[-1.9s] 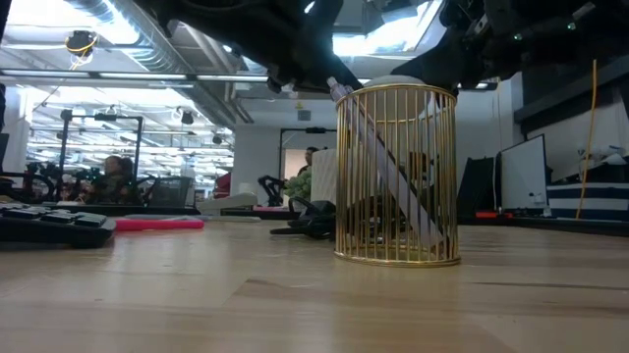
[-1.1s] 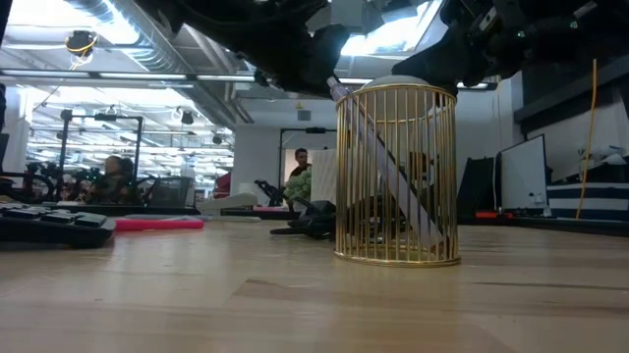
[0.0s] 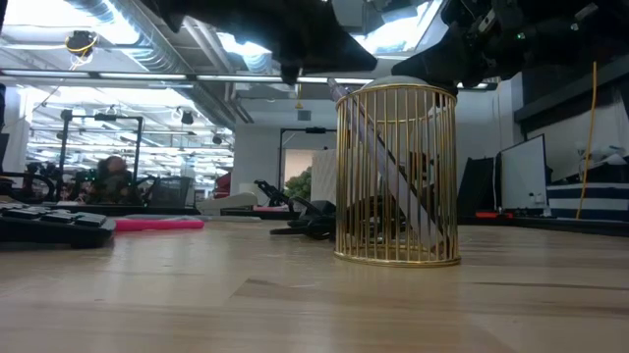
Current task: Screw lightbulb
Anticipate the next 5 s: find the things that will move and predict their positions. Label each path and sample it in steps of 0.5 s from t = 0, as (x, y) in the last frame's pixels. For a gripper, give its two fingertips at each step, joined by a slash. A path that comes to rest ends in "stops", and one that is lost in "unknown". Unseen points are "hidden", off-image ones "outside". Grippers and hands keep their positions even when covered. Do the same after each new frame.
white light bulb: (392, 117) (392, 117) (392, 117) (392, 117) (392, 118) (390, 120) (389, 120) (389, 120) (387, 119) (383, 118) (378, 118)
chrome lamp socket base: (378, 204) (378, 204) (378, 204) (378, 204) (378, 204) (376, 204) (376, 204) (376, 204) (373, 203) (367, 202) (361, 201)
bundled black power cord: (326, 218) (326, 218) (326, 218) (326, 218) (326, 218) (325, 219) (325, 219) (325, 219) (321, 218) (313, 218) (305, 218)
robot's left gripper: (374, 63)/(374, 63) (383, 88)/(383, 88) (387, 72)/(387, 72) (383, 82)/(383, 82) (371, 94)/(371, 94) (357, 101)/(357, 101) (357, 98)/(357, 98) (359, 94)/(359, 94) (370, 80)/(370, 80) (363, 93)/(363, 93) (351, 110)/(351, 110)
robot's right gripper: (395, 72)/(395, 73) (395, 72)/(395, 73) (395, 71)/(395, 72) (396, 71)/(396, 71) (398, 68)/(398, 69) (403, 85)/(402, 85) (411, 57)/(410, 57) (421, 60)/(421, 60) (417, 103)/(417, 103) (415, 101)/(416, 102) (417, 98)/(416, 98)

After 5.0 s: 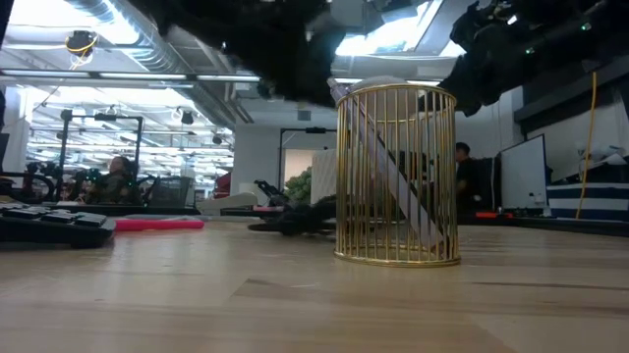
white light bulb: (378, 118) (409, 156) (440, 201) (440, 201) (439, 202) (437, 202) (432, 201) (427, 199) (431, 189) (436, 159) (398, 124)
chrome lamp socket base: (361, 201) (306, 203) stops
bundled black power cord: (305, 218) (233, 212) stops
robot's left gripper: (351, 110)/(351, 110) (348, 113)/(348, 113) (348, 113)/(348, 113) (368, 122)/(369, 122) (381, 96)/(381, 95) (398, 128)/(410, 117) (413, 185)/(427, 175) (399, 216)/(414, 209) (409, 221)/(423, 216) (417, 161)/(427, 153) (358, 115)/(367, 106)
robot's right gripper: (417, 98)/(416, 98) (419, 93)/(419, 94) (417, 89)/(417, 90) (406, 54)/(406, 55) (424, 9)/(424, 10) outside outside (511, 18)/(511, 18) (510, 24)/(510, 25) (510, 25)/(510, 25) (508, 58)/(508, 59)

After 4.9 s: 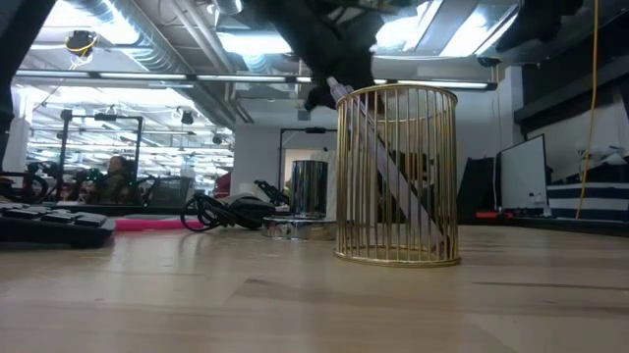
white light bulb: (401, 127) (385, 110) (379, 98) (364, 97) (340, 104) (336, 111) (318, 79) (275, 58) (277, 62) (312, 64) (325, 74)
robot's left gripper: (369, 120)/(379, 112) (346, 112)/(354, 103) (349, 95)/(358, 84) (333, 103)/(343, 96) (305, 136)/(316, 134) (306, 140)/(318, 139) (299, 97)/(313, 91) (240, 76)/(258, 69) (256, 107)/(273, 96) (293, 114)/(306, 103) (339, 90)/(344, 77)
robot's right gripper: (509, 42)/(508, 42) (472, 106)/(472, 106) (437, 118)/(437, 118) (388, 105)/(388, 105) (365, 70)/(365, 71) (368, 46)/(368, 47) (392, 71)/(392, 71) (396, 83)/(396, 83) (394, 78)/(394, 78) (392, 71)/(392, 72) (391, 70)/(391, 70)

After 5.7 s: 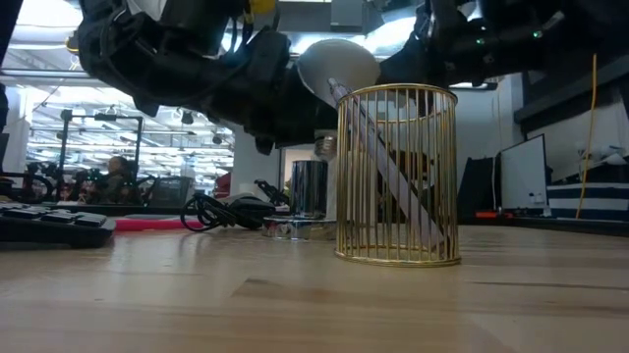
white light bulb: (335, 90) (317, 84) (300, 78) (291, 75) (298, 82) (309, 104) (310, 109) (312, 109) (315, 109) (319, 112) (384, 142)
chrome lamp socket base: (306, 203) (306, 203) (306, 203) (306, 203) (306, 203) (306, 203) (305, 203) (304, 203) (301, 203) (297, 203) (320, 203)
robot's left gripper: (341, 135)/(346, 124) (337, 128)/(342, 119) (317, 112)/(321, 102) (300, 113)/(303, 101) (315, 126)/(320, 115) (321, 143)/(327, 134) (320, 151)/(325, 144) (320, 153)/(325, 146) (318, 159)/(324, 153) (319, 155)/(324, 148) (349, 161)/(358, 155)
robot's right gripper: (362, 68)/(362, 69) (354, 55)/(354, 56) (353, 54)/(353, 55) (353, 54)/(353, 55) (354, 56)/(354, 56) (354, 55)/(354, 56) (352, 32)/(352, 33) (333, 24)/(333, 25) (309, 54)/(309, 55) (315, 28)/(315, 29) (330, 28)/(330, 29)

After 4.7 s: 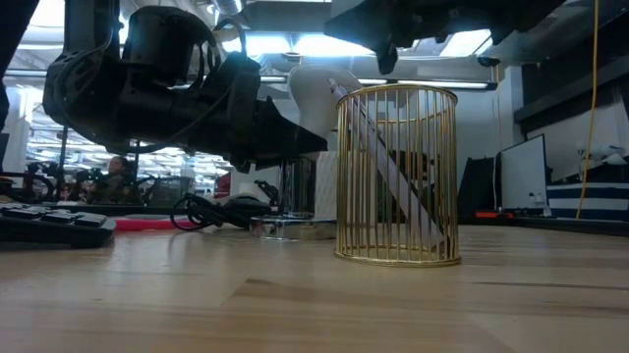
white light bulb: (320, 113) (426, 162) (517, 198) (533, 207) (535, 208) (538, 209) (537, 209) (535, 209) (506, 207) (477, 205) (469, 205)
chrome lamp socket base: (295, 203) (337, 204) (345, 204) stops
bundled black power cord: (223, 212) (257, 213) (263, 213) stops
robot's left gripper: (320, 154)/(325, 148) (370, 162)/(380, 156) (369, 146)/(379, 139) (364, 76)/(373, 67) (367, 95)/(377, 89) (368, 98)/(377, 93) (368, 109)/(378, 105) (368, 121)/(378, 118) (369, 121)/(379, 116) (369, 120)/(379, 115) (370, 115)/(379, 110)
robot's right gripper: (327, 18)/(327, 19) (331, 34)/(331, 35) (362, 26)/(362, 27) (472, 63)/(472, 63) (491, 99)/(494, 103) (533, 156)/(555, 155) (540, 190)/(566, 181) (537, 203)/(560, 195) (517, 205)/(542, 204) (479, 205)/(504, 211) (483, 227)/(499, 232)

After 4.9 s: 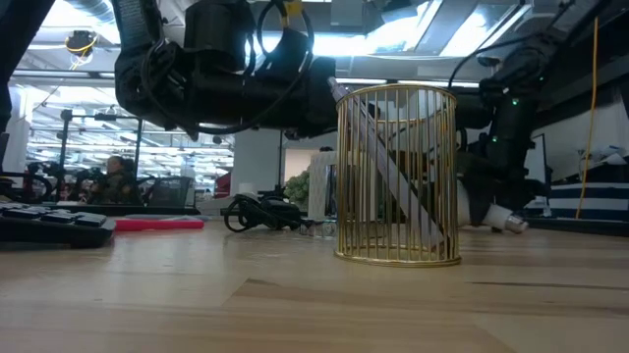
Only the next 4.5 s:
white light bulb: (470, 205) (468, 205) (465, 205) (441, 164) (417, 124) (389, 54) (365, 85) (349, 116) stops
robot's left gripper: (370, 118)/(379, 113) (369, 95)/(378, 87) (369, 95)/(378, 87) (364, 83)/(374, 75) (342, 29)/(353, 22) (312, 46)/(321, 34) (310, 56)/(319, 44) (309, 59)/(319, 46) (328, 41)/(337, 27) (356, 78)/(367, 67)
robot's right gripper: (479, 225)/(500, 231) (484, 227)/(497, 231) (480, 226)/(493, 231) (445, 191)/(455, 198) (406, 106)/(410, 120) (366, 56)/(365, 71) (336, 93)/(335, 104) (324, 127)/(324, 136) stops

